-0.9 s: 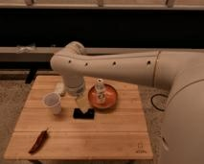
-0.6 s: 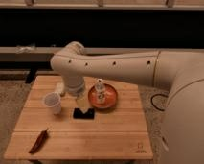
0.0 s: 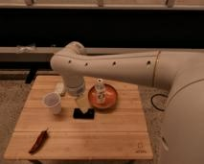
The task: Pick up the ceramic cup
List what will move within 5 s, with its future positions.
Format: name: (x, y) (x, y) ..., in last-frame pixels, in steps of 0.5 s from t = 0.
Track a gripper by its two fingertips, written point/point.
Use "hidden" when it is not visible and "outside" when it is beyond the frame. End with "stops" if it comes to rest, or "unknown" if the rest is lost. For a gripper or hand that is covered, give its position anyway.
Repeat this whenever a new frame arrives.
robot's right gripper: (84, 112)/(69, 94) (84, 112)/(69, 94) (84, 112)/(69, 94) (84, 112)/(69, 94) (84, 112)/(69, 94) (72, 110)/(55, 95) (62, 113)/(45, 101) (63, 115)/(47, 103) (63, 118)/(47, 106) (63, 118)/(51, 109) (58, 113)/(56, 110)

